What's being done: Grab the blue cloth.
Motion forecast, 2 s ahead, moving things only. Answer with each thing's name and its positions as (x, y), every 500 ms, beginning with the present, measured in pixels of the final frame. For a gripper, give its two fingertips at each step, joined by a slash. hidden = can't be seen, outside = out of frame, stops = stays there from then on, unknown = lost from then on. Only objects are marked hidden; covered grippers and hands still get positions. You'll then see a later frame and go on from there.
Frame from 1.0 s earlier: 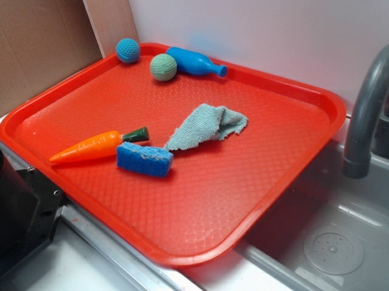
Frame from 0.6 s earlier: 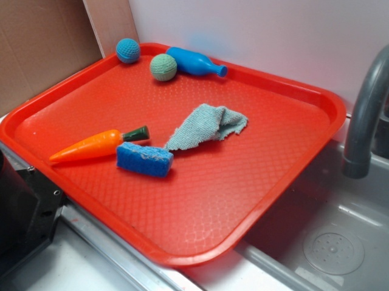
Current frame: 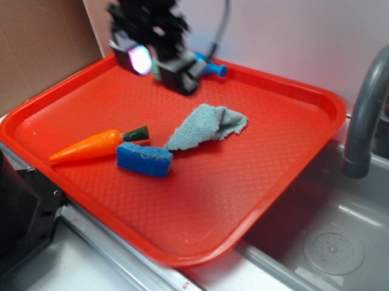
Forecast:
light blue cloth: (206, 126) (206, 126) (205, 127) (173, 103) (78, 7)
robot's right gripper: (146, 76)/(183, 91) (190, 117)/(227, 135) (196, 135)/(221, 147) (177, 116)/(189, 122) (79, 19)/(92, 21)

